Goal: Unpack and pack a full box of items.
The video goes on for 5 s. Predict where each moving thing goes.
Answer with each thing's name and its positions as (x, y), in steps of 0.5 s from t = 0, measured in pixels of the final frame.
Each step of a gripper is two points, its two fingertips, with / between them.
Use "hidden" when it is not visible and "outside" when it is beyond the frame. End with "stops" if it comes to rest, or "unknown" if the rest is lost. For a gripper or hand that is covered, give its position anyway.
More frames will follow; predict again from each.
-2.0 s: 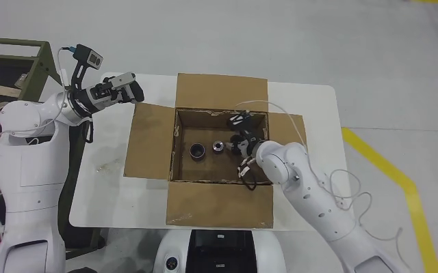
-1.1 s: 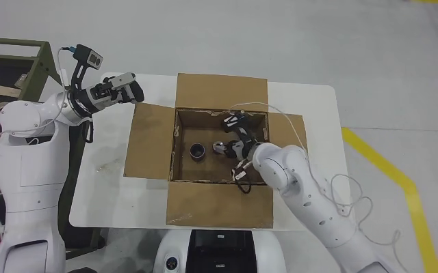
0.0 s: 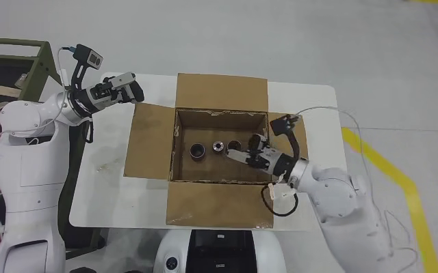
robot's right gripper: (227, 154)/(250, 140) (266, 148)/(276, 146) (296, 137)/(302, 143) (306, 136)/(311, 148) (302, 141)/(302, 151) (304, 140)/(302, 143) (276, 150)/(280, 144) (241, 158)/(254, 151) (226, 160)/(246, 152) (226, 159)/(246, 152) (256, 140)/(272, 139)

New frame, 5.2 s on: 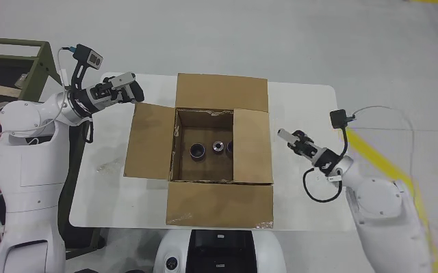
robot's left gripper: (146, 89)/(131, 76) (146, 89)/(131, 76) (146, 89)/(131, 76) (146, 89)/(132, 76) (127, 96)/(125, 86) (142, 116)/(136, 103) (156, 109)/(143, 95) (180, 108)/(174, 96) (202, 122)/(210, 115) (200, 123)/(213, 118) (181, 103)/(184, 89)
robot's right gripper: (278, 132)/(291, 136) (315, 128)/(318, 138) stops

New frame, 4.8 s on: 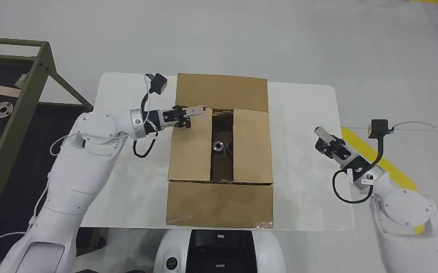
robot's left gripper: (193, 118)/(203, 109) (158, 80)/(157, 63) (163, 82)/(168, 66) (176, 87)/(187, 72) (183, 89)/(193, 70) (186, 83)/(191, 62) (182, 78)/(181, 57) (182, 93)/(179, 78) (180, 115)/(178, 102) (181, 119)/(184, 108) (181, 119)/(184, 108)

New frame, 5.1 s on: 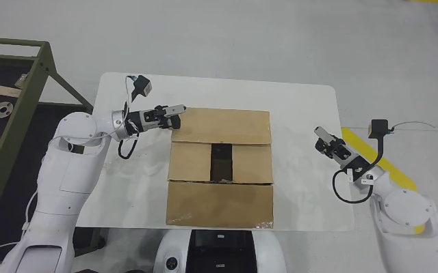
robot's right gripper: (317, 128)/(320, 139) (311, 135)/(314, 147) (288, 172)/(293, 185) (262, 197)/(270, 206) (259, 204)/(262, 207) (261, 188)/(263, 189) (263, 158)/(264, 164) (262, 141)/(263, 150) (264, 131)/(265, 145) stops

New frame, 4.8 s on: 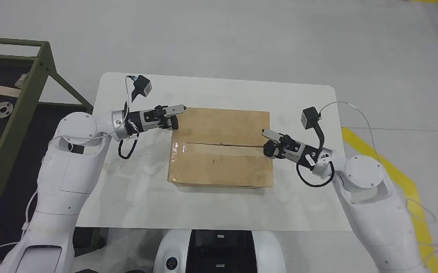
clear tape strip: (134, 154) (134, 154) (134, 154) (134, 154) (134, 154) (134, 154) (134, 154) (134, 154) (135, 153) (137, 150) (140, 144)
robot's left gripper: (181, 119)/(184, 108) (174, 106)/(171, 93) (155, 115)/(148, 103) (146, 131)/(141, 122) (144, 132)/(140, 122) (127, 133)/(110, 123) (136, 166)/(119, 167) (153, 171)/(140, 165) (158, 159)/(140, 150) (159, 148)/(137, 139) (162, 140)/(139, 130)

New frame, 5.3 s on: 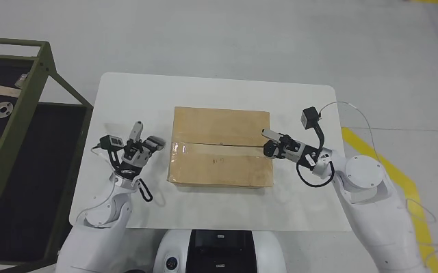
clear tape strip: (142, 140) (150, 135) (170, 134) (184, 137) (181, 135) (172, 135) (168, 136) (167, 137) (168, 136) (172, 134) (172, 134)
robot's left gripper: (161, 134)/(138, 124) (164, 129)/(141, 123) (176, 129)/(158, 128) (199, 132)/(194, 137) (193, 128)/(186, 137) (133, 122)/(114, 122) (105, 123)/(89, 118) (79, 114)/(60, 106) (76, 112)/(56, 103) stops
robot's right gripper: (263, 130)/(266, 147) (263, 130)/(266, 147) (263, 130)/(266, 147) (263, 130)/(266, 147) (263, 130)/(266, 147) (263, 130)/(266, 147) (263, 130)/(266, 147) (263, 130)/(266, 147) (263, 130)/(266, 147) (257, 125)/(256, 141) (225, 121)/(228, 135)

